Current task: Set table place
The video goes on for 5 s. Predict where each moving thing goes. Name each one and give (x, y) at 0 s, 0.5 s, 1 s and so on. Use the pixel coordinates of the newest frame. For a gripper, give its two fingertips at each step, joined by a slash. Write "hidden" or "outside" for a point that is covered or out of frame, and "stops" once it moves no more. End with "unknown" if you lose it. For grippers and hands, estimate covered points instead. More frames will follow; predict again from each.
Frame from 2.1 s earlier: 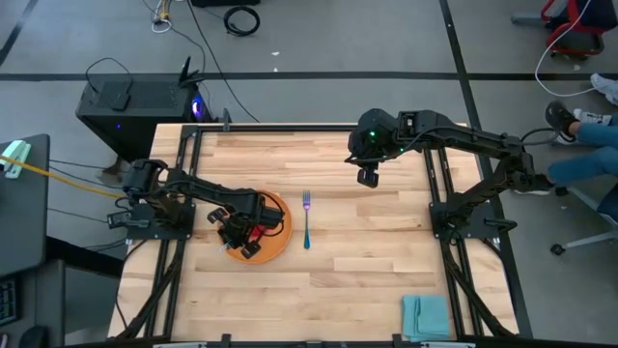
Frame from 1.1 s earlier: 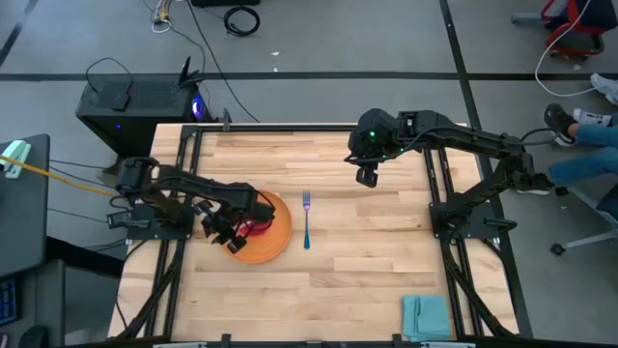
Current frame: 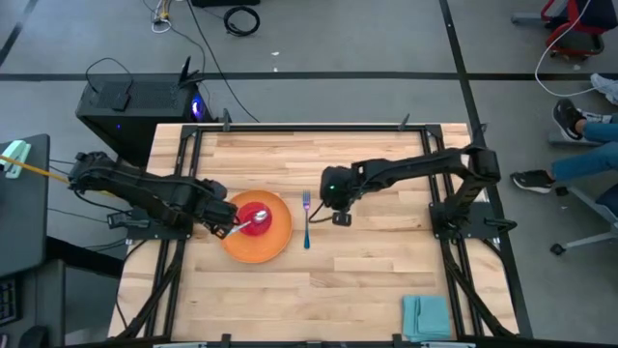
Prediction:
robot's right gripper: (330, 207)/(331, 201) (314, 221)/(314, 216) (312, 221)/(311, 216) (310, 222)/(309, 216) (307, 222)/(306, 216) (312, 234)/(312, 229) (308, 241)/(307, 236) (311, 245)/(310, 240) (308, 246)/(307, 240) (312, 246)/(311, 240) (306, 250)/(305, 244)

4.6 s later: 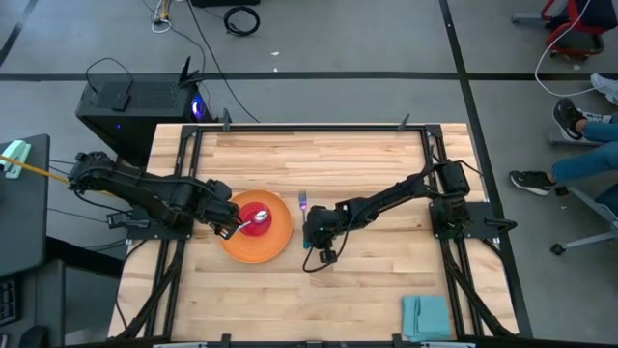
robot's left gripper: (216, 214)/(222, 218) (217, 214)/(222, 219) (228, 207)/(230, 210) (237, 189)/(238, 190) (230, 189)/(230, 190) (216, 177)/(216, 178) (210, 186)/(210, 187) (199, 187)/(199, 187) (206, 193)/(206, 193) (218, 203)/(218, 204) (230, 216)/(230, 218)
robot's right gripper: (310, 247)/(309, 241) (308, 249)/(307, 243) (315, 228)/(315, 228) (337, 204)/(337, 204) (381, 195)/(381, 195) (410, 186)/(410, 186) (411, 187)/(411, 187) (420, 184)/(420, 183) (430, 184)/(430, 184) (418, 190)/(418, 190) (398, 203)/(398, 203)

